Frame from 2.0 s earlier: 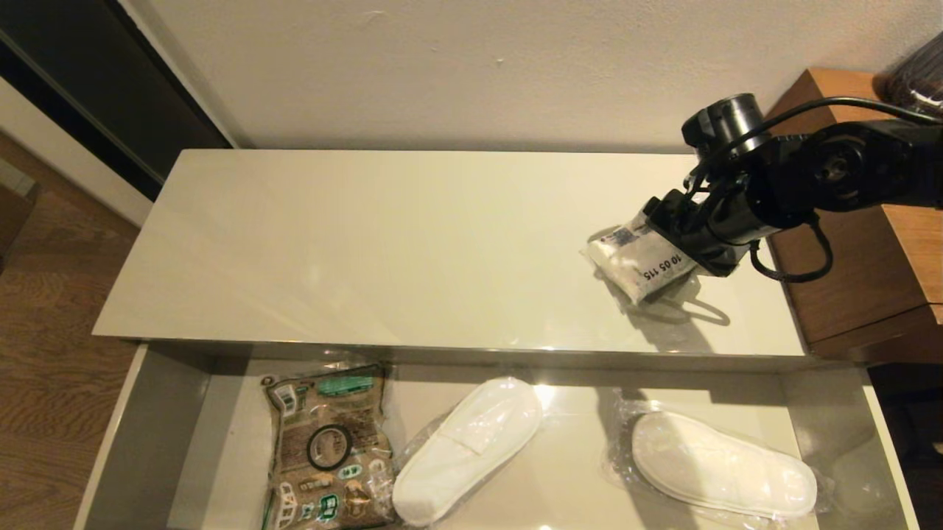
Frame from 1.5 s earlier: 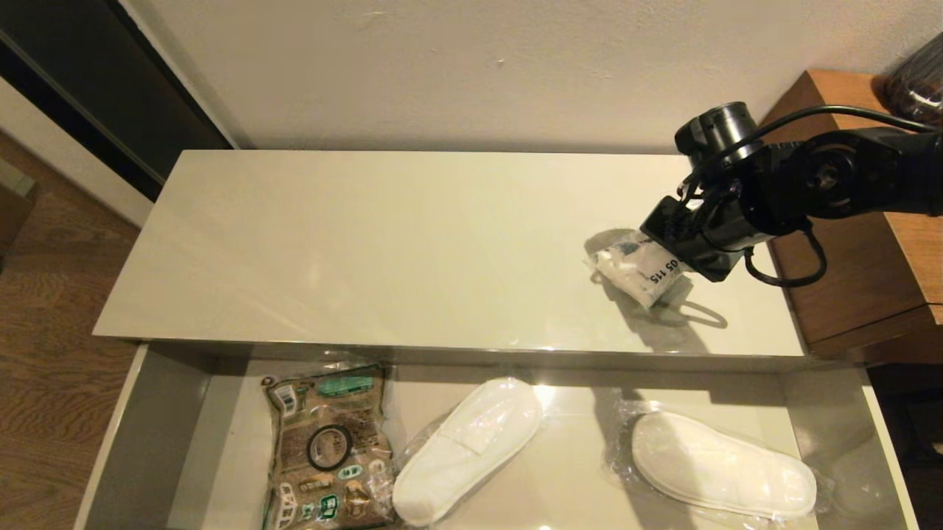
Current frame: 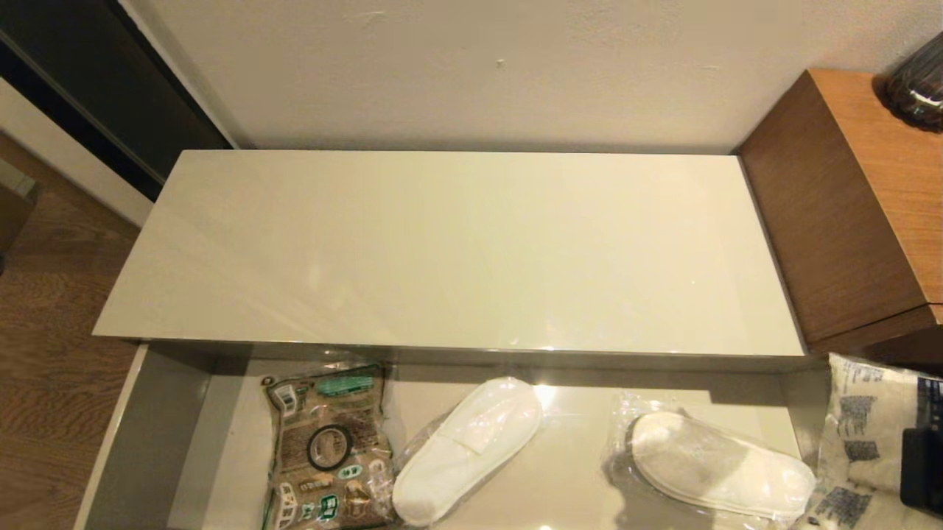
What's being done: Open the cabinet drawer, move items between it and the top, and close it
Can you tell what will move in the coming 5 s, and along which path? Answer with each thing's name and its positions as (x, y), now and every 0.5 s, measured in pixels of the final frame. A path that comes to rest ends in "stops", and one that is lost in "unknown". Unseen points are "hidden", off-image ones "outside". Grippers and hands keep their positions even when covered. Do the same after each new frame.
white printed plastic packet: (886, 449) (840, 468) (794, 486) (749, 502) (715, 484) (719, 503) stops
robot's right gripper: (898, 474) (853, 476) (817, 486) (783, 479) (770, 475) (780, 466) (873, 463) outside stops

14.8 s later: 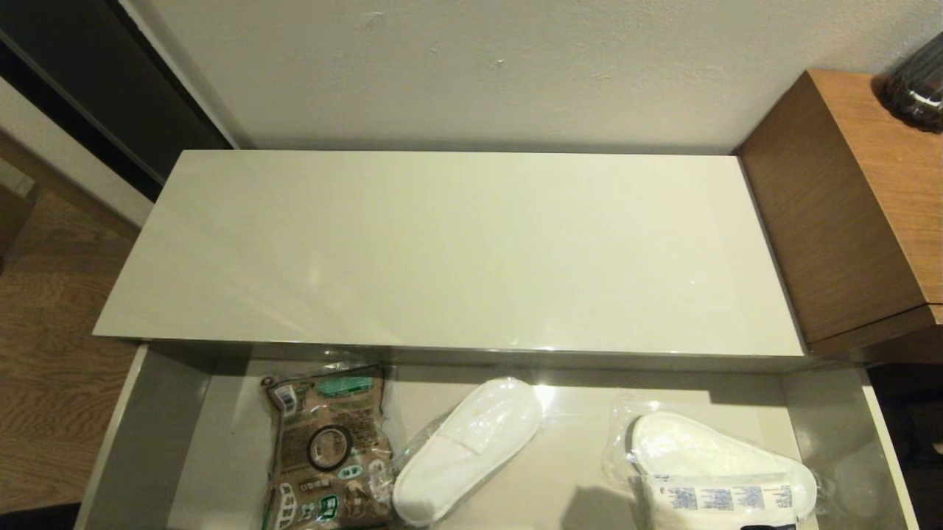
white cabinet drawer: (497, 449) (497, 449) (497, 449) (497, 448) (497, 448) (497, 432) (497, 400) (497, 376) stops
robot's right gripper: outside outside outside outside outside outside (713, 493) (732, 362) (829, 339) outside outside

